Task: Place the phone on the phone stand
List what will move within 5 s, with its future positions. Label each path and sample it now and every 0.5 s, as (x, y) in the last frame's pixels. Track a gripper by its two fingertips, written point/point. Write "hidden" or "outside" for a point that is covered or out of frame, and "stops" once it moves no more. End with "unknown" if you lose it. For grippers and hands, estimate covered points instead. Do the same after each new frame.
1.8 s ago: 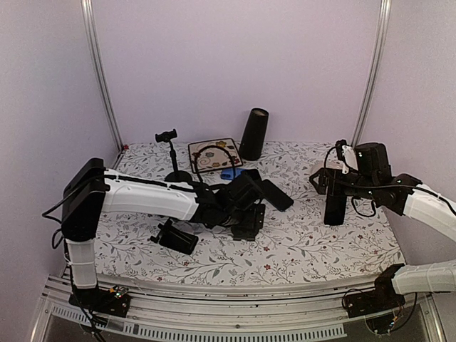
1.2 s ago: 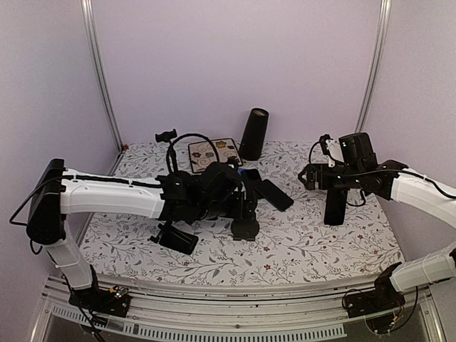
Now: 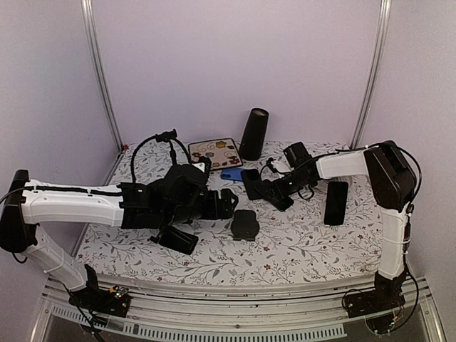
black phone with blue edge: (276, 194) (276, 195) (276, 196) (275, 190) (268, 180) (253, 179) (247, 183) (244, 184) (225, 192) (198, 181) (191, 180)
robot's left gripper: (209, 201)/(237, 200) (210, 201)/(238, 200) (212, 202)/(240, 200) (216, 205)/(242, 202) (230, 206)/(252, 203) (239, 207)/(258, 203) (246, 202)/(254, 200) (248, 202)/(249, 201) (226, 212)/(227, 212) (202, 199)/(203, 199) (196, 199)/(197, 199)
robot's right gripper: (265, 197)/(283, 188) (261, 198)/(278, 187) (263, 197)/(276, 188) (264, 190)/(280, 184) (254, 172)/(271, 169) (235, 171)/(254, 170) (233, 173)/(252, 173) (232, 174)/(251, 174) (235, 175)/(261, 175) (236, 207)/(264, 205) (231, 210)/(261, 209)

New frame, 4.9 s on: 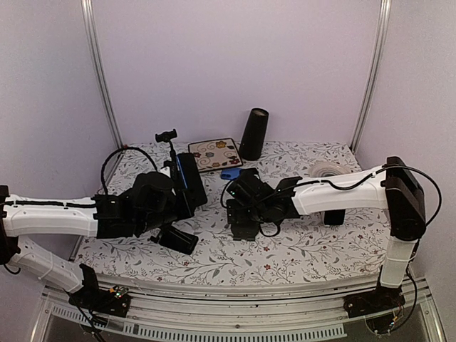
black phone with blue edge: (192, 180) (190, 181) (190, 182) (190, 182) (195, 186) (200, 187) (202, 187) (205, 187) (207, 186) (213, 184) (236, 186)
black round-base phone stand: (245, 225) (245, 225) (249, 226) (253, 226) (280, 218) (290, 214) stops
robot's left gripper: (196, 199)/(197, 198) (194, 200)/(195, 199) (194, 201)/(195, 200) (194, 201)/(196, 201) (199, 205)/(200, 205) (203, 205)/(204, 205) (207, 206)/(208, 206) (208, 206)/(209, 206) (210, 206)/(211, 206) (216, 204)/(217, 204) (239, 206)/(240, 206)
robot's right gripper: (231, 211)/(261, 209) (231, 213)/(259, 212) (236, 214)/(258, 214) (242, 215)/(263, 213) (272, 208)/(292, 205) (284, 205)/(303, 202) (285, 204)/(304, 201) (281, 205)/(307, 202) (283, 203)/(310, 200) (285, 197)/(312, 195) (271, 178)/(296, 178)

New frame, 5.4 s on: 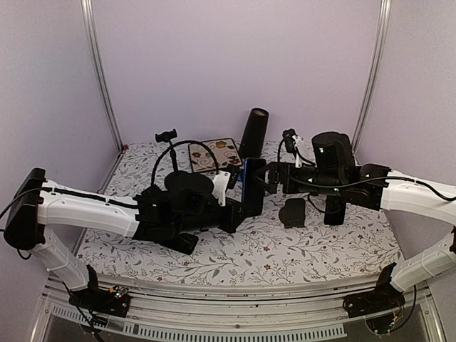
black phone with blue edge: (254, 187) (261, 193) (267, 198) (275, 198) (283, 199) (287, 202) (292, 204) stops
robot's left gripper: (250, 209)/(251, 209) (261, 214)/(262, 214) (262, 216)/(263, 217) (252, 209)/(273, 218) (235, 208)/(263, 215) (228, 209)/(256, 213) stops
robot's right gripper: (254, 175)/(277, 176) (252, 172)/(275, 174) (256, 175)/(275, 178) (263, 179)/(282, 180) (280, 176)/(302, 176) (284, 186)/(305, 185) (285, 187)/(306, 187) (287, 189)/(308, 190) (287, 189)/(308, 190) (285, 191)/(311, 192) (285, 189)/(313, 190)

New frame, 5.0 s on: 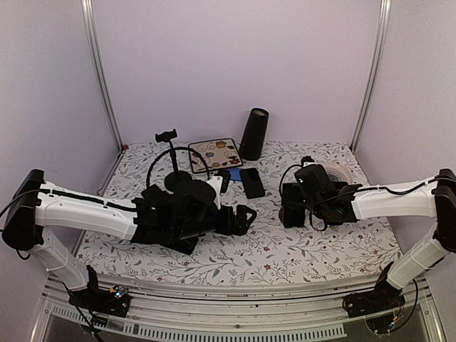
silver folding phone stand: hidden hidden hidden hidden (195, 195) (196, 195) (197, 195) (209, 205) (219, 216) (226, 224) (226, 224)
robot's left gripper: (228, 210)/(255, 214) (228, 209)/(255, 213) (215, 202)/(242, 202) (191, 188)/(214, 186) (175, 185)/(191, 182) (196, 188)/(208, 187) (208, 194)/(212, 194) (221, 202)/(222, 202) (232, 217)/(239, 218) (233, 222)/(247, 225) (231, 207)/(244, 209)
robot's right gripper: (285, 189)/(313, 190) (286, 180)/(314, 182) (287, 174)/(315, 175) (289, 173)/(316, 173) (289, 175)/(316, 175) (289, 175)/(316, 176) (289, 176)/(316, 177) (289, 177)/(316, 178) stops

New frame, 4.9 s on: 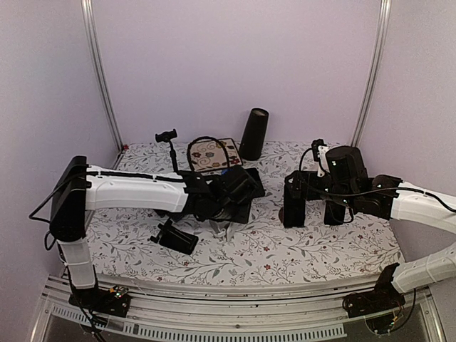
robot's left gripper: (231, 209)/(247, 211) (202, 210)/(213, 211) (198, 213)/(210, 211) (196, 215)/(207, 213) (195, 216)/(205, 214) (193, 216)/(203, 214) (194, 216)/(206, 213) (201, 217)/(219, 214) (216, 222)/(238, 219) stops
robot's right gripper: (287, 179)/(314, 179) (286, 179)/(313, 180) (254, 190)/(281, 186) (233, 214)/(258, 213) (226, 220)/(248, 221) (227, 221)/(241, 223) (237, 227)/(244, 228) (239, 229)/(243, 230) (239, 230)/(244, 231) (240, 230)/(245, 230) (239, 223)/(249, 224)

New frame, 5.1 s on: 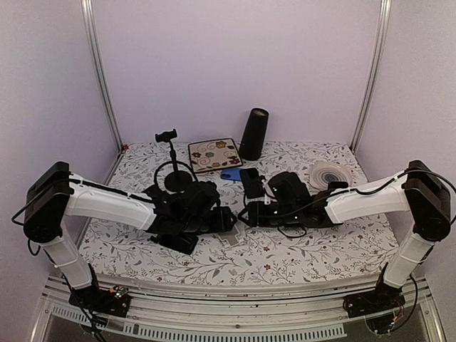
silver folding phone stand: (231, 229) (235, 221) (245, 220) (253, 219) stops
robot's left gripper: (217, 223)/(235, 220) (222, 211)/(241, 209) (232, 208)/(252, 209) (243, 208)/(263, 211) (245, 207)/(265, 211) (244, 207)/(268, 212) (243, 207)/(271, 212) (238, 199)/(267, 203) (223, 191)/(253, 192) (235, 186)/(261, 188) (239, 181)/(264, 181)
robot's right gripper: (239, 216)/(252, 217) (251, 188)/(270, 189) (283, 158)/(306, 159) (292, 160)/(316, 160) (293, 162)/(317, 162) (292, 164)/(316, 163) (291, 165)/(316, 164) (281, 169)/(308, 167) (268, 167)/(296, 163) (271, 166)/(299, 162) (281, 165)/(309, 162)

